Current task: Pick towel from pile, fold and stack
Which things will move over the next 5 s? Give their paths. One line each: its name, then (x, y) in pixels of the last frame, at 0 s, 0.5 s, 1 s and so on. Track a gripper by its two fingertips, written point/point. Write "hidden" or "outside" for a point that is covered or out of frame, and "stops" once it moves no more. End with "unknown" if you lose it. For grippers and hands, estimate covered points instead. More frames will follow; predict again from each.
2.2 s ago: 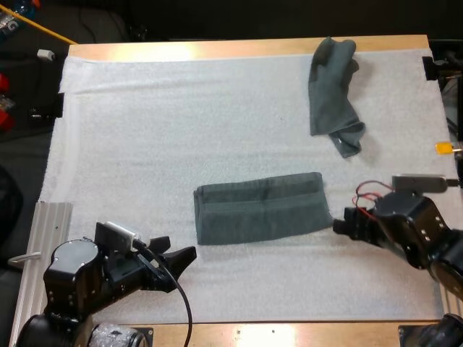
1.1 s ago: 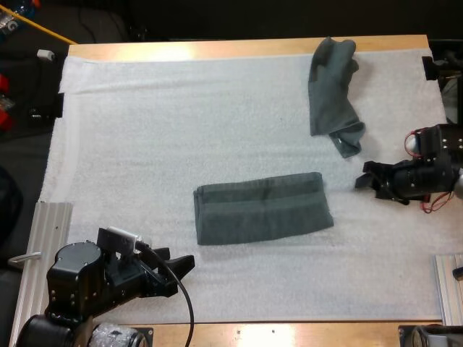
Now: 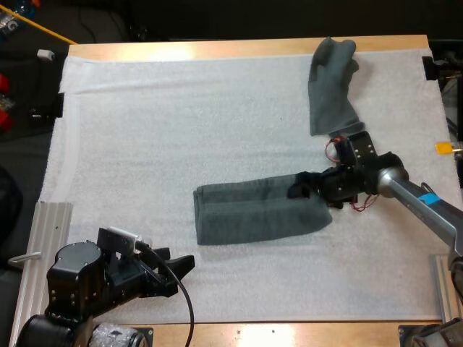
folded dark gray towel: (262, 209) (265, 210) (313, 213) (326, 217) (310, 217) (307, 217) stops
robot's left gripper: (172, 254)/(193, 257) (172, 254)/(193, 257) (172, 254)/(193, 257) (173, 255)/(194, 258) (175, 257)/(195, 260) (176, 257)/(196, 261) (176, 257)/(196, 261) (176, 257)/(196, 261) (176, 257)/(196, 261) (177, 260)/(197, 262) (181, 265)/(199, 268)
robot's right gripper: (292, 195)/(316, 195) (321, 200)/(322, 200) (385, 203)/(386, 203) (357, 207)/(358, 207) (304, 209)/(304, 209) (282, 197)/(298, 198) (261, 211)/(287, 210) (254, 229)/(280, 225) (277, 228)/(305, 219) (308, 228)/(339, 215) (289, 208)/(319, 196)

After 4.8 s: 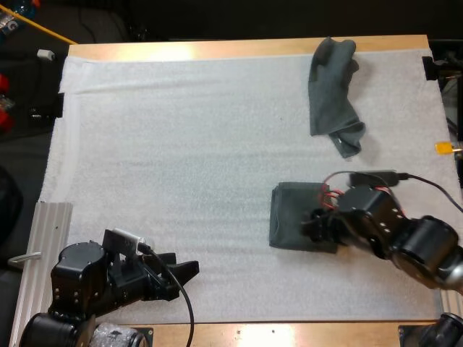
robot's left gripper: (178, 260)/(197, 263) (180, 270)/(199, 273) (180, 270)/(199, 273) (180, 270)/(199, 273) (180, 270)/(199, 274) (180, 270)/(199, 274) (180, 269)/(199, 274) (179, 266)/(201, 273) (188, 234)/(211, 237) (232, 214)/(254, 215) (249, 204)/(272, 199)
robot's right gripper: (303, 216)/(335, 204) (295, 203)/(325, 196) (290, 203)/(319, 196) (292, 209)/(319, 203) (293, 212)/(321, 205) (279, 242)/(307, 226) (283, 253)/(314, 238) (325, 257)/(357, 244) (327, 257)/(358, 244) (327, 256)/(359, 243) (328, 254)/(361, 241)

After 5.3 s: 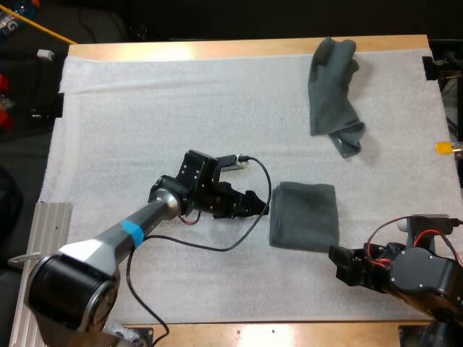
folded dark gray towel: (305, 217) (305, 217) (306, 217) (299, 223) (207, 196) (145, 191) (130, 194) (125, 198) (120, 202) stops
robot's left gripper: (252, 210)/(275, 203) (264, 222)/(289, 217) (291, 227)/(316, 224) (292, 231)/(292, 231) (189, 187)/(190, 188) (126, 188)/(127, 188) (91, 195)/(118, 192) (105, 184)/(132, 177) (105, 162)/(131, 153) (115, 177)/(139, 168) (106, 169)/(131, 160)

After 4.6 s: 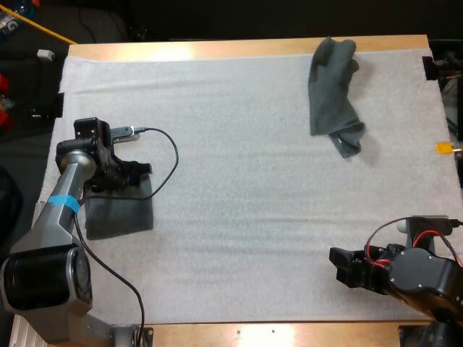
robot's left gripper: (115, 177)/(139, 168) (101, 167)/(128, 158) (95, 183)/(121, 173) (116, 193)/(138, 181) (106, 186)/(130, 174) (97, 195)/(123, 184) (92, 193)/(120, 183) (117, 194)/(145, 188) (110, 195)/(140, 191) (103, 213)/(136, 212) (90, 262)/(126, 266)
robot's right gripper: (330, 254)/(363, 242) (330, 254)/(363, 242) (329, 256)/(361, 244) (329, 257)/(361, 244) (329, 257)/(361, 244) (329, 257)/(361, 244) (332, 224)/(366, 212) (383, 179)/(421, 175) (440, 189)/outside (461, 213)/outside outside

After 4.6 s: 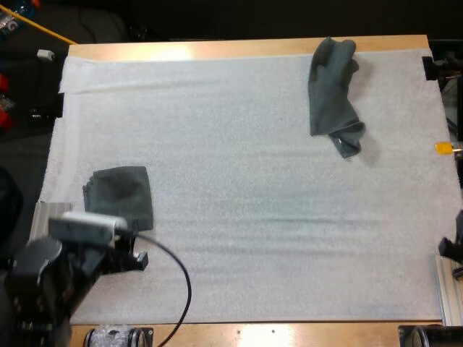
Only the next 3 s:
robot's left gripper: (101, 220)/(134, 220) (89, 273)/(125, 278) (91, 303)/(127, 308) (84, 280)/(122, 286) (101, 253)/(135, 258) (108, 250)/(140, 254) (108, 250)/(140, 254)
robot's right gripper: outside outside outside outside (457, 240)/outside (442, 242)/outside (442, 242)/outside

